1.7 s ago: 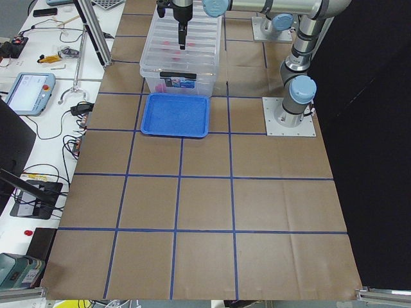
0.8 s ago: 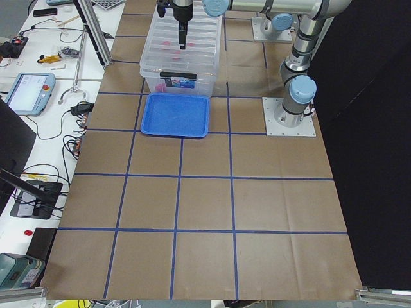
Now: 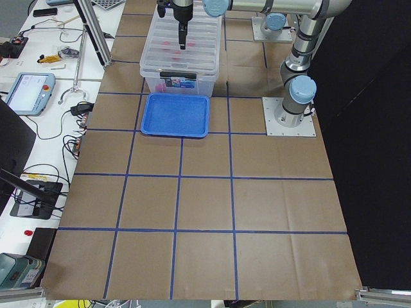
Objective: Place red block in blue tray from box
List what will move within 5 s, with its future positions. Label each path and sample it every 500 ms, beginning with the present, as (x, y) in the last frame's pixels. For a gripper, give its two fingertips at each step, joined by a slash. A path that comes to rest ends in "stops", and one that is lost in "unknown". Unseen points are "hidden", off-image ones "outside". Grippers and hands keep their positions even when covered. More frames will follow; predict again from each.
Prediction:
clear ribbed plastic lid: (183, 36) (183, 35) (184, 33) (184, 29) (186, 23) (186, 20) (186, 17) stops
robot's left gripper: (183, 49)/(185, 36) (183, 49)/(185, 36) (183, 49)/(185, 36) (183, 49)/(185, 36) (183, 49)/(184, 36) (183, 50)/(184, 36) (182, 51)/(184, 38) (183, 51)/(185, 38) (180, 53)/(187, 40) (180, 58)/(192, 48) (179, 62)/(195, 55)
robot's right gripper: outside (198, 5)/outside (198, 4)/outside (198, 1)/outside outside outside outside outside outside outside outside

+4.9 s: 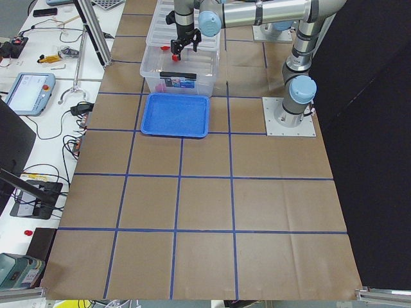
robot's left gripper: (180, 60)/(195, 53) (180, 70)/(196, 66) (182, 76)/(197, 74) (180, 77)/(196, 77) (176, 78)/(191, 78) (177, 82)/(192, 81) (180, 84)/(191, 84) (182, 81)/(188, 81) (181, 70)/(187, 70) (183, 62)/(190, 62) (183, 62)/(190, 62)

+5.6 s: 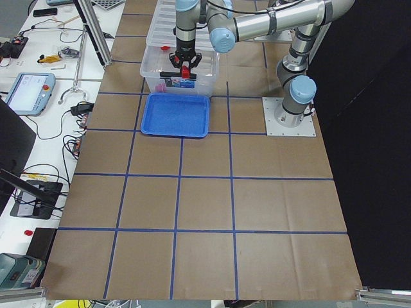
red block: (186, 73) (185, 91) (183, 103) (180, 109) (178, 115) stops
robot's left gripper: (182, 77)/(189, 76) (183, 93)/(190, 93) (178, 106)/(185, 107) (175, 112)/(181, 113) (175, 114)/(182, 115) (171, 113)/(184, 114) (164, 98)/(181, 98) (167, 67)/(185, 65) (162, 56)/(179, 50) (166, 52)/(176, 42) (176, 49)/(180, 36)

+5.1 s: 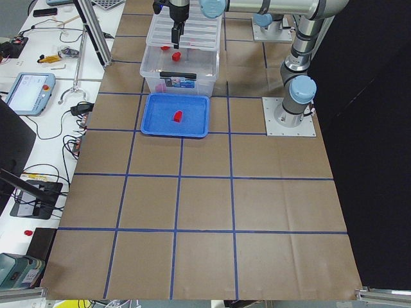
clear ribbed plastic lid: (187, 14) (187, 14) (187, 15) (186, 16) (185, 19) (185, 24) (184, 28) (184, 32) (183, 35) stops
robot's right gripper: outside outside outside outside outside outside outside (201, 2)/outside (200, 4)/outside outside outside

